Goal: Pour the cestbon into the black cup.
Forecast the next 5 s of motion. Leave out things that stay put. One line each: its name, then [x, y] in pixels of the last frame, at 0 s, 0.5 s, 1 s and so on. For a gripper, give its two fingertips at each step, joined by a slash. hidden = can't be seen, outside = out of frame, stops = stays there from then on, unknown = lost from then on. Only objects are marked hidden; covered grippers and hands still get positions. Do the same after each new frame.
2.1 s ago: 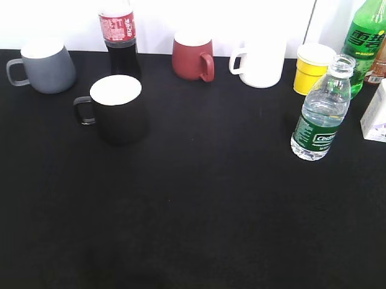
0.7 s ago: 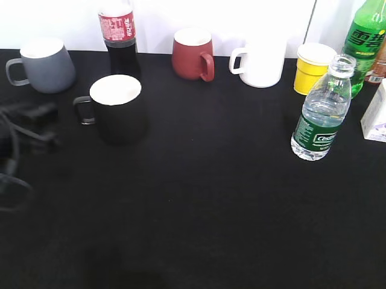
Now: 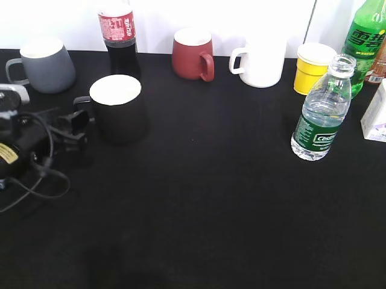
black mug with white interior: [116, 110] [116, 110] [116, 110] [117, 108] [113, 103] [103, 93] [101, 88] [101, 90] [101, 90] [126, 104] [209, 133]
clear Cestbon water bottle with green label: [322, 111] [322, 111] [322, 111] [322, 111] [322, 111] [322, 111] [322, 111] [322, 111] [322, 110] [323, 90] [330, 39]
robot's left gripper: [59, 115]/[82, 116] [60, 119]/[83, 119] [59, 116]/[82, 117] [71, 107]/[90, 108] [100, 95]/[102, 96] [73, 56]/[76, 57] [73, 59]/[76, 60] [74, 62]/[77, 63] [74, 62]/[77, 63] [82, 66]/[85, 67] [223, 100]/[226, 103]
robot's right gripper: outside outside outside outside outside outside outside [315, 140]/[355, 136] [294, 111]/[330, 107] [292, 110]/[319, 107] [304, 42]/[336, 16]

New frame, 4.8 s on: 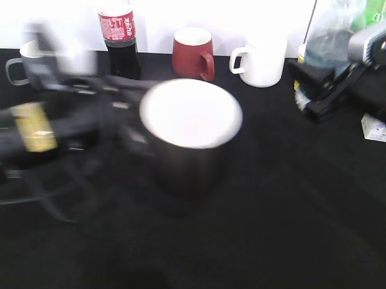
black mug with white interior: [185, 138] [259, 122] [257, 125] [250, 128] [253, 139] [249, 131] [159, 72] [124, 110] [125, 111] [128, 112] [128, 113]
clear Cestbon water bottle with green label: [328, 48] [334, 19] [335, 22] [335, 25] [334, 29] [340, 21] [349, 39] [349, 39] [346, 42] [312, 82] [304, 95]
robot's left gripper: [171, 91]/[173, 93] [233, 81]/[236, 83] [218, 80]/[221, 81] [225, 86]/[227, 88] [231, 96]/[233, 97] [228, 94]/[230, 95] [125, 44]/[128, 44] [97, 93]/[100, 93] [93, 95]/[107, 97] [46, 98]/[68, 102] [40, 76]/[63, 84]
robot's right gripper: [294, 64]/[325, 47] [308, 34]/outside [311, 28]/outside [314, 27]/outside [315, 25]/outside [308, 23]/outside [317, 30]/[350, 19] [317, 30]/[350, 20] [317, 30]/[350, 20] [285, 75]/[311, 70] [279, 107]/[310, 99]

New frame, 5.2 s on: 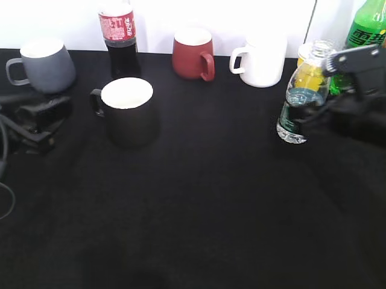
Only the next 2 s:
robot's left gripper: [42, 100]/[65, 104] outside outside stops
robot's right gripper: [292, 111]/[325, 103] outside outside stops

